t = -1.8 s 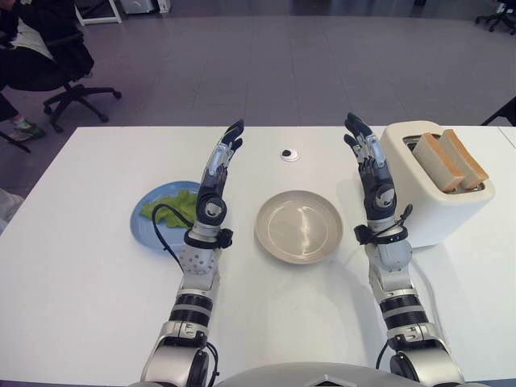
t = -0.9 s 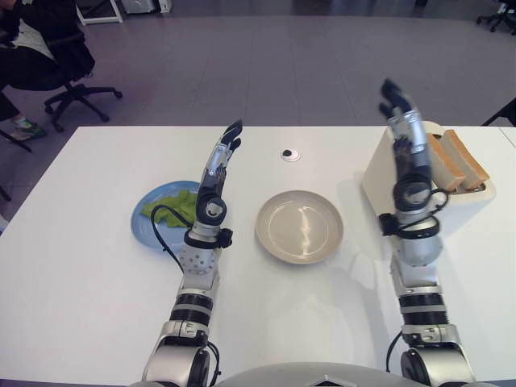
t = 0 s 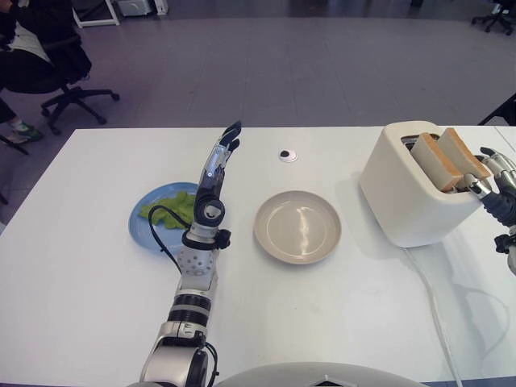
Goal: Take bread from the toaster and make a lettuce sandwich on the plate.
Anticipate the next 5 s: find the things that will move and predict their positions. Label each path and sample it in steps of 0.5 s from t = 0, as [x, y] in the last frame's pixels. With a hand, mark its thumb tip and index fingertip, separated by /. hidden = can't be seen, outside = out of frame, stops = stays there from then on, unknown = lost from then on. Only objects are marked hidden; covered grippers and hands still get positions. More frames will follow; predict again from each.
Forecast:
white bread slice: [456, 168] [460, 160] [455, 166] [455, 168] [472, 143] [387, 155] [317, 189] [288, 227] [291, 225] [296, 227] [297, 229]
green lettuce leaf: [173, 209] [173, 209] [173, 209] [173, 209] [173, 209] [178, 208] [182, 209] [185, 212] [189, 211] [198, 201] [236, 182]
left robot hand: [222, 146]/[240, 122] [222, 147]/[239, 123] [221, 148]/[238, 123] [221, 148]/[238, 123] [221, 148]/[238, 123] [209, 191]/[207, 156] [201, 226]/[188, 188] [194, 236]/[189, 208] [189, 224]/[193, 206] [195, 204]/[197, 189] [231, 182]/[231, 166]
right robot hand: [467, 177]/[481, 155] [485, 164]/[489, 151] [475, 177]/[494, 138] [458, 179]/[476, 164] [496, 150]/[502, 134] [416, 153]/[423, 137] [343, 181]/[349, 165] [307, 219]/[310, 205] [316, 222]/[314, 199] [336, 213]/[328, 170] [410, 180]/[395, 103]

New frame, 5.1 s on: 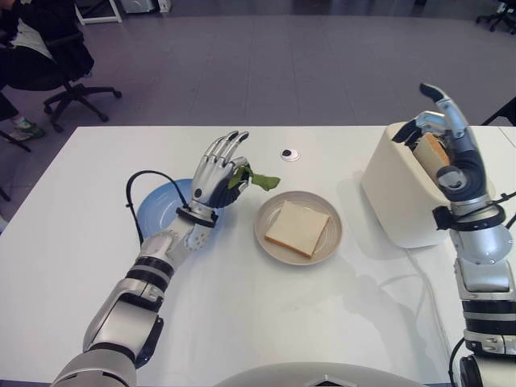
white bread slice: [297, 229] [297, 229] [297, 229] [297, 229] [297, 229] [297, 229] [296, 231] [296, 230] [296, 229] [296, 228] [289, 209]
white bread slice: [435, 170] [435, 170] [434, 169] [463, 135] [474, 95] [369, 166] [298, 224] [296, 222] [297, 221] [297, 221] [290, 203]
green lettuce leaf: [252, 178] [297, 215] [301, 223] [300, 222] [300, 222] [300, 222] [299, 223] [300, 222] [301, 220] [301, 220] [292, 201]
beige plate: [298, 227] [298, 227] [298, 227] [298, 227] [298, 227] [298, 227] [298, 230] [298, 229] [298, 228] [298, 228] [290, 208]
left robot hand: [246, 178]/[246, 161] [293, 224]/[302, 204] [312, 248]/[314, 201] [300, 237]/[301, 182] [281, 221]/[278, 159] [253, 187]/[263, 148] [260, 250]/[292, 207] [283, 291]/[308, 243] [279, 280]/[303, 227] [269, 330]/[288, 305] [279, 276]/[287, 261]
right robot hand: [439, 173]/[421, 85] [488, 156]/[504, 94] [440, 187]/[452, 143] [485, 145]/[492, 119] [514, 106]/[514, 93] [396, 166]/[400, 152] [313, 214]/[319, 200] [311, 221]/[320, 202] [343, 192]/[330, 153] [321, 289]/[312, 269] [309, 258]/[304, 245]

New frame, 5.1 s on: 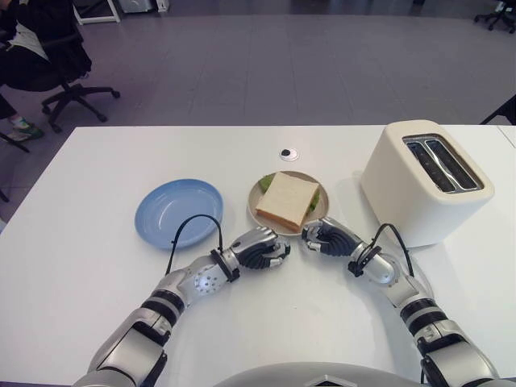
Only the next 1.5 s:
white bread slice: [287, 204] [288, 200] [289, 195] [289, 191]
white bread slice: [288, 198] [289, 194] [289, 190] [290, 185]
green lettuce leaf: [290, 197] [291, 192] [292, 188] [293, 184]
beige plate: [288, 203] [289, 199] [290, 195] [291, 190]
left robot hand: [282, 260]/[288, 245] [258, 220]/[267, 201] [233, 180]/[246, 157] [209, 139]/[226, 114]
right robot hand: [308, 244]/[304, 231] [332, 207]/[322, 191] [356, 171]/[341, 152] [380, 135]/[359, 112]

